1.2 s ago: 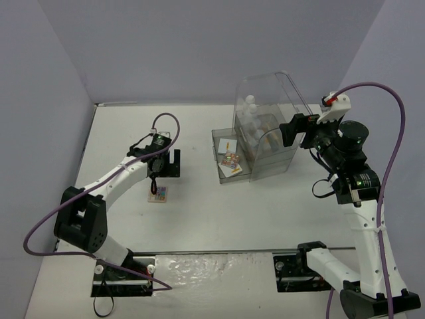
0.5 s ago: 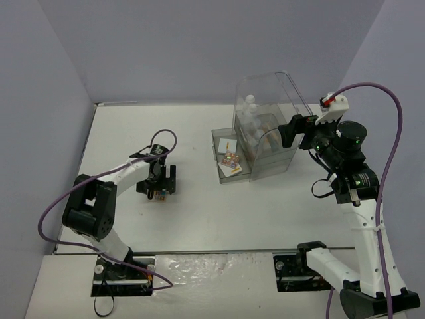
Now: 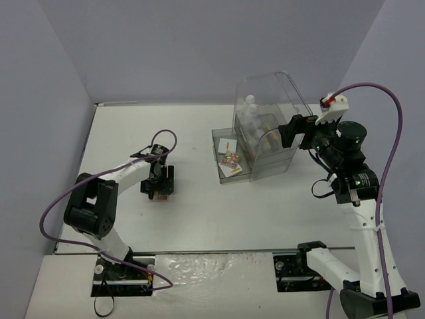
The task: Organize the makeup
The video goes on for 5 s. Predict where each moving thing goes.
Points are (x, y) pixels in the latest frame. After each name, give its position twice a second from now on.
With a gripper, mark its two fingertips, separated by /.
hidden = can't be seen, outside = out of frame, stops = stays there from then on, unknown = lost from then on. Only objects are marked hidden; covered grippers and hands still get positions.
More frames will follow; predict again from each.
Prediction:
colorful square eyeshadow palette: (158, 194) (187, 158) hidden (230, 148) (230, 148) (230, 148) (230, 148) (237, 148) hidden hidden hidden
clear organizer drawer: (232, 155) (232, 155) (232, 155) (232, 155) (232, 155) (232, 155) (232, 155) (241, 154) (251, 152) (255, 151) (258, 150)
clear palette with round pans: (230, 160) (230, 160) (230, 160) (230, 160) (230, 160) (230, 160) (231, 160) (241, 160) hidden hidden hidden
white makeup card with orange stripe: (230, 168) (230, 168) (230, 168) (230, 168) (230, 168) (230, 168) (231, 168) (241, 169) (250, 167) hidden hidden
robot's left gripper: (154, 193)/(169, 193) (191, 147)/(205, 152) (219, 141)/(228, 150) (223, 135)/(234, 149) (205, 139)/(220, 149) (192, 155)/(206, 161) (197, 159)/(208, 163) (214, 156)/(225, 160) (223, 152)/(235, 155) (225, 145)/(236, 149) (227, 147)/(239, 150)
robot's right gripper: (280, 126)/(306, 122) (280, 126)/(306, 122) (280, 127)/(306, 123) (280, 127)/(306, 123) (279, 104)/(305, 102) (283, 91)/(301, 94) (280, 92)/(295, 95) (279, 93)/(294, 95) (278, 93)/(293, 95) stops

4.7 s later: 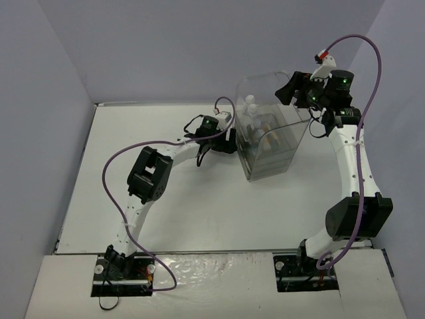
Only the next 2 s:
robot's left gripper: (225, 146)/(237, 149) (227, 147)/(239, 149) (198, 141)/(215, 144) (113, 122)/(142, 123) (87, 157)/(118, 154)
robot's right gripper: (278, 94)/(292, 95) (275, 94)/(291, 95) (279, 93)/(300, 95) (320, 110)/(353, 112) (326, 149)/(359, 154)

